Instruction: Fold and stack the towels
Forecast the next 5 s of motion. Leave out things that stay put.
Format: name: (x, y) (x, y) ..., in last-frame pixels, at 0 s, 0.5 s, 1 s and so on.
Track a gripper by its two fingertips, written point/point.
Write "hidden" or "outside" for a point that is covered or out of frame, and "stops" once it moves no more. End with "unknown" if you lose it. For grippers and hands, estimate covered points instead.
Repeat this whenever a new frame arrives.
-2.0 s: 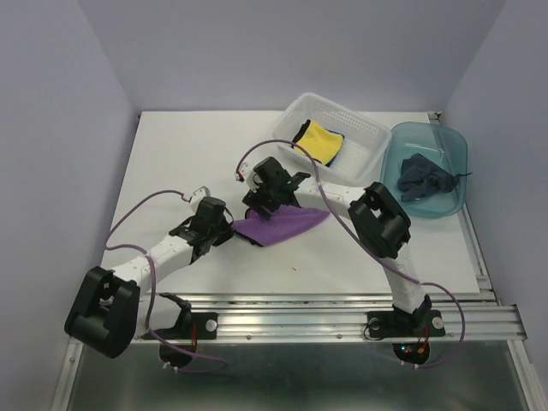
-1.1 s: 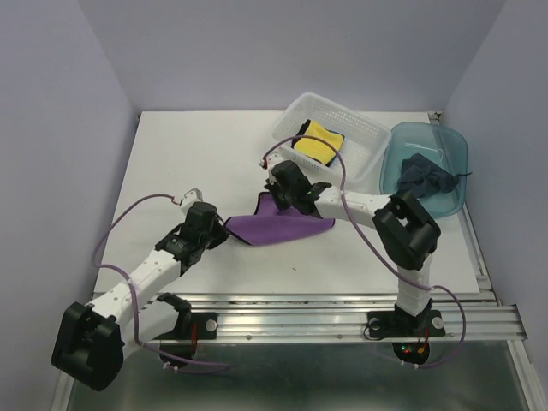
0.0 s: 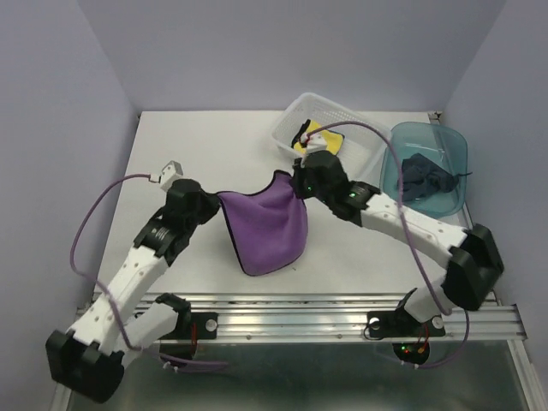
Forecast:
robot's left gripper: (216, 199)/(216, 199) (190, 218)/(209, 199) (216, 244)/(237, 229) (225, 212)/(246, 199) (204, 234)/(226, 218) (209, 252)/(223, 241) (213, 250)/(222, 243) (218, 246)/(218, 246) stops
robot's right gripper: (291, 180)/(292, 180) (269, 194)/(296, 186) (273, 227)/(296, 219) (274, 222)/(299, 218) (281, 205)/(308, 203) (283, 210)/(310, 208) (286, 210)/(313, 208) (289, 212)/(316, 210) (291, 236)/(318, 233) (301, 241)/(319, 239) (306, 238)/(306, 238)

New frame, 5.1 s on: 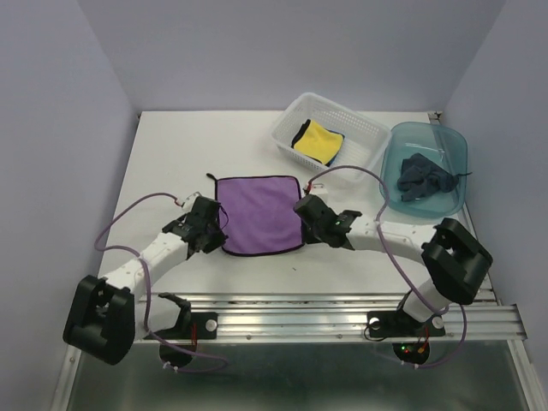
purple towel with black trim: (259, 216) (266, 233) (267, 229) (265, 213) (263, 202) (263, 205) (263, 207) stops
robot's left gripper: (222, 241)/(222, 241) (222, 215)/(222, 215) (218, 207)/(218, 207) (214, 182)/(214, 182) (215, 179)/(215, 179) (218, 198)/(218, 198) (219, 210)/(219, 210) (220, 215)/(220, 215) (218, 216)/(218, 216) (216, 217)/(216, 217) (206, 214)/(222, 203)
robot's right gripper: (305, 234)/(305, 234) (311, 214)/(311, 214) (317, 207)/(317, 207) (315, 184)/(315, 184) (310, 181)/(310, 181) (306, 188)/(306, 188) (309, 203)/(309, 203) (308, 216)/(308, 216) (305, 217)/(305, 217) (302, 222)/(304, 223) (297, 217)/(314, 219)

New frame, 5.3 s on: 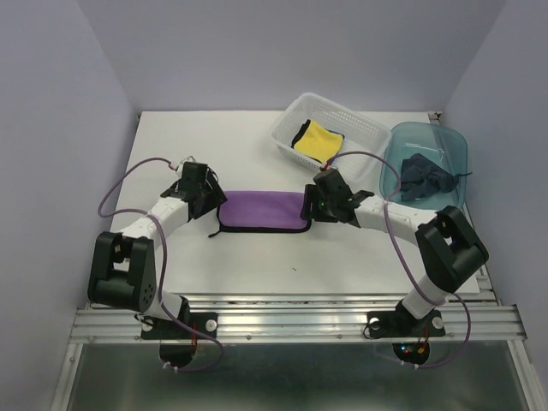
purple towel with black trim: (264, 212) (264, 212) (265, 211) (272, 212) (278, 217) (278, 222) (275, 223) stops
robot's left gripper: (207, 209)/(223, 200) (217, 208)/(221, 206) (220, 206)/(221, 206) (226, 207)/(226, 207) (243, 215)/(243, 215) (250, 217)/(250, 217) (252, 218)/(252, 217) (252, 218)/(252, 218) (252, 218)/(253, 218) (248, 218)/(251, 217) (238, 214)/(255, 208)
robot's right gripper: (301, 214)/(318, 216) (305, 214)/(316, 214) (309, 214)/(312, 214) (314, 212)/(314, 212) (315, 212)/(315, 212) (288, 215)/(288, 215) (266, 219)/(266, 219) (260, 221)/(260, 221) (258, 223)/(259, 223) (250, 223)/(262, 221) (257, 206)/(281, 202)

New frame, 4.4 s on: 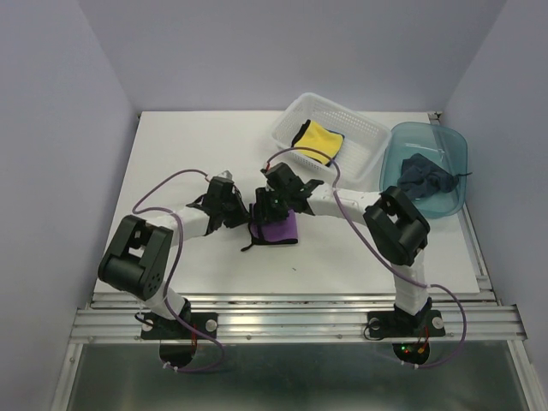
robot's left gripper: (249, 219)/(252, 218) (239, 216)/(254, 210) (245, 207)/(265, 203) (242, 217)/(264, 214) (253, 215)/(258, 214) (252, 214)/(254, 214) (250, 200)/(258, 198) (258, 206)/(261, 206) (257, 204)/(260, 203) (260, 217)/(264, 217) (257, 233)/(259, 232)
robot's right gripper: (253, 224)/(262, 223) (249, 208)/(272, 203) (286, 202)/(312, 202) (290, 208)/(315, 209) (292, 217)/(301, 217) (292, 220)/(299, 219) (286, 213)/(293, 213) (278, 230)/(284, 230) (280, 230)/(285, 229) (275, 199)/(280, 199) (279, 204)/(285, 204)

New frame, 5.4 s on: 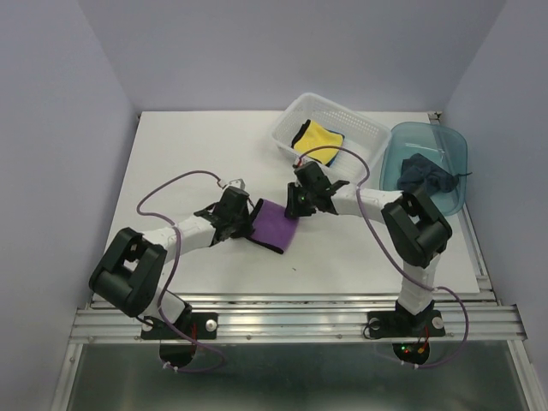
purple towel with black trim: (273, 225) (276, 225) (276, 225) (276, 224) (281, 223) (288, 212) (293, 174) (300, 142) (311, 140) stops
robot's left gripper: (250, 229)/(252, 229) (230, 218)/(255, 212) (221, 211)/(247, 204) (222, 213)/(248, 205) (222, 214)/(248, 206) (219, 215)/(245, 206) (209, 210)/(235, 200) stops
robot's right gripper: (286, 214)/(292, 214) (277, 210)/(297, 201) (276, 211)/(289, 195) (279, 215)/(291, 203) (287, 216)/(291, 212) (294, 199)/(294, 199) (292, 162)/(292, 162) (304, 125)/(304, 125) (311, 129)/(311, 129) (314, 127)/(314, 127) (314, 134)/(319, 127)

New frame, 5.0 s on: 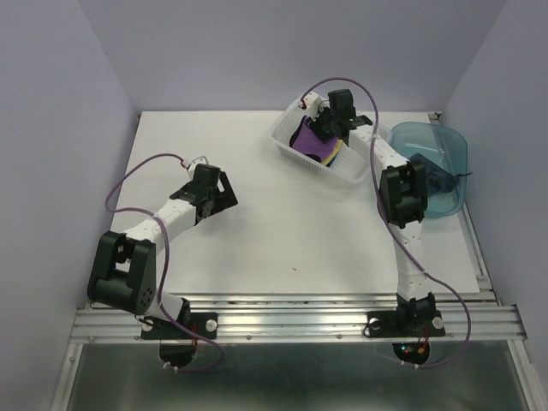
dark blue-grey towel: (426, 177) (426, 177) (426, 177) (426, 177) (426, 177) (426, 177) (395, 162) (344, 137) (294, 151) (297, 190) (308, 225)
robot's left gripper: (206, 211)/(231, 201) (210, 209)/(234, 199) (210, 204)/(235, 194) (210, 201)/(235, 191) (207, 189)/(232, 178) (210, 195)/(235, 186) (210, 195)/(235, 185) (211, 196)/(235, 186) (204, 201)/(228, 188) (209, 232)/(231, 218) (235, 217)/(257, 207)
robot's right gripper: (313, 135)/(320, 126) (317, 125)/(320, 122) (317, 132)/(319, 131) (316, 131)/(333, 123) (397, 112)/(429, 122) (401, 166)/(428, 176) (413, 173)/(413, 173) (417, 113)/(417, 113) (321, 132)/(324, 130) (339, 209)/(367, 212) (339, 231)/(366, 236)

